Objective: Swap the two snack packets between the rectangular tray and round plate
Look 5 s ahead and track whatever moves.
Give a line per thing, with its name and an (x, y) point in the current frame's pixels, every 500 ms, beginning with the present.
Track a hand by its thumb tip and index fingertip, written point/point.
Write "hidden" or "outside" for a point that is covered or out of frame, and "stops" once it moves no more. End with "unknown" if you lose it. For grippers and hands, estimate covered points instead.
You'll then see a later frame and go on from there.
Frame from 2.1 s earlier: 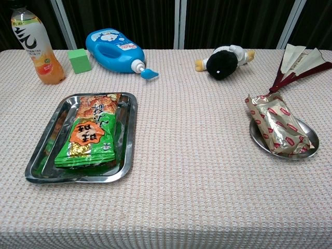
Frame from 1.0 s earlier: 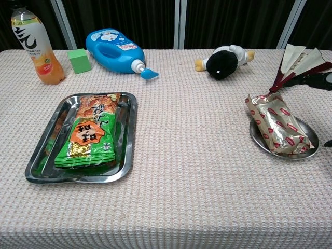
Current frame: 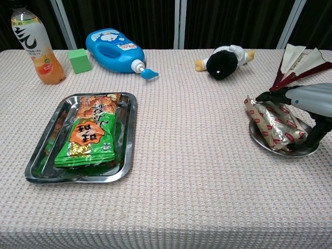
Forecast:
gold Lipton packet: (275, 124) (275, 119) (244, 106) (179, 130) (173, 142) stops
green and orange snack packet: (90, 132) (90, 132) (90, 132) (90, 132) (90, 132) (90, 132) (90, 132) (90, 132) (90, 134) (89, 133) (93, 123)
left robot hand: outside outside outside outside outside outside (29, 138)/(67, 73) (65, 146)/(101, 90) (80, 150)/(116, 100) (86, 149)/(117, 104) (98, 131)/(117, 104)
right robot hand: (290, 148)/(256, 100) (290, 135)/(263, 100) (264, 125)/(231, 85) (198, 147)/(163, 111) (206, 146)/(161, 89) (248, 101)/(210, 34) outside outside outside outside outside

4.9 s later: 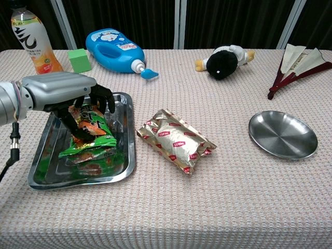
gold Lipton packet: (175, 141) (175, 141) (175, 141) (176, 140) (176, 140) (176, 140) (176, 140) (176, 140) (175, 140) (167, 145) (157, 120)
green and orange snack packet: (88, 130) (112, 95) (164, 84) (183, 98) (183, 98) (183, 98) (183, 98) (183, 98) (183, 99) (181, 102) (181, 102)
rectangular metal tray: (85, 141) (85, 141) (85, 141) (85, 141) (85, 141) (85, 141) (85, 141) (85, 141) (85, 141) (77, 142) (77, 142)
left robot hand: (93, 139)/(112, 112) (118, 100)/(135, 72) (168, 87)/(183, 62) (174, 95)/(200, 46) (149, 90)/(183, 33) (120, 154)/(184, 100) (144, 173)/(210, 136) (153, 169)/(213, 134) (161, 170)/(211, 143) (171, 162)/(195, 150) (162, 137)/(187, 121)

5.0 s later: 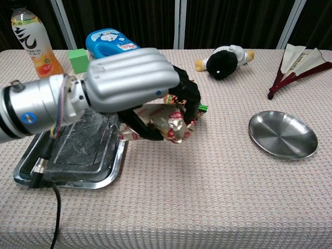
gold Lipton packet: (157, 120) (96, 108) (86, 114) (86, 117) stops
green and orange snack packet: (181, 102) (181, 102) (181, 102) (181, 103) (181, 103) (181, 104) (186, 105) (189, 105) (214, 84) (281, 108) (290, 129)
left robot hand: (162, 137)/(187, 121) (104, 116)/(128, 96) (63, 113)/(97, 77) (6, 103)/(44, 52) outside outside outside outside outside outside outside
right robot hand: outside outside outside outside (248, 88)/(213, 34) (202, 108)/(169, 66) (194, 118)/(165, 80) (192, 112)/(173, 88) (212, 88)/(197, 64) (283, 111)/(261, 84) (300, 130)/(264, 80)

